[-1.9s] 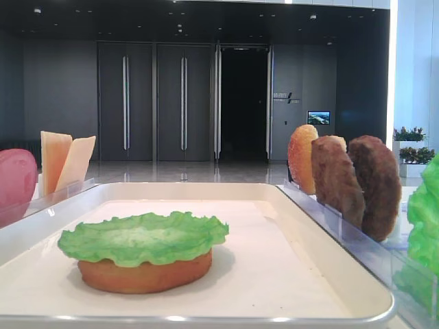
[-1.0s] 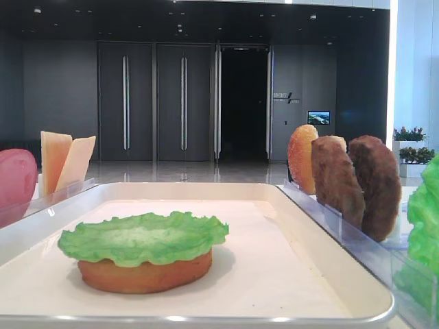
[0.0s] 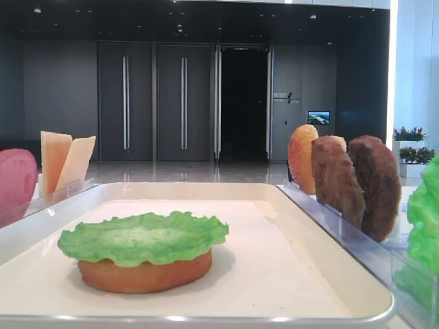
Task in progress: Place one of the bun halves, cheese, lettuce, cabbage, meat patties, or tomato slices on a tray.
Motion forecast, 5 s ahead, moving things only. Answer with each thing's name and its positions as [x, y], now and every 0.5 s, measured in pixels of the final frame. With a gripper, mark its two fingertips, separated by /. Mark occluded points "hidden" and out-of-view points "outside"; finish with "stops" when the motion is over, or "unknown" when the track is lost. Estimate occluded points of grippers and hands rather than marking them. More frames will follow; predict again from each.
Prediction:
robot's left gripper: outside outside outside outside outside outside/[30, 99] outside/[68, 129] outside/[62, 159] outside/[58, 187] outside/[19, 185] outside

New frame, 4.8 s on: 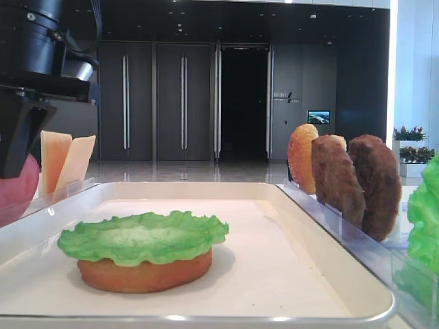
red tomato slice: [10, 187] [12, 166] [44, 136] [83, 106] [145, 145] [182, 178] [185, 189] [185, 192] [182, 192] [178, 193] [173, 195]
robot's left gripper: outside/[3, 183] outside/[0, 159] [24, 98]/[30, 99] [68, 95]/[74, 93] [141, 134]/[147, 130] [171, 169]/[177, 165] [171, 185]/[177, 181] [170, 185]/[176, 181] [170, 181]/[175, 177] [160, 175]/[166, 171] [158, 186]/[164, 182]

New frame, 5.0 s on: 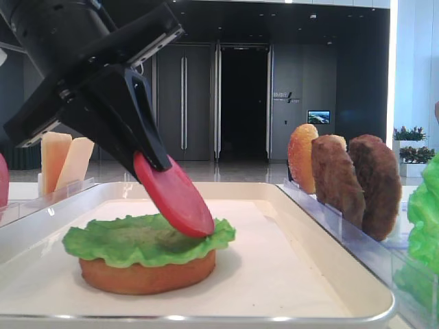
red tomato slice: [174, 194] [163, 204] [154, 217] [147, 232] stops
robot's left gripper: [158, 185]/[164, 181] [144, 197]/[177, 174] [77, 196]/[162, 147] [10, 139]/[97, 107] outside/[69, 97] outside outside outside outside outside outside

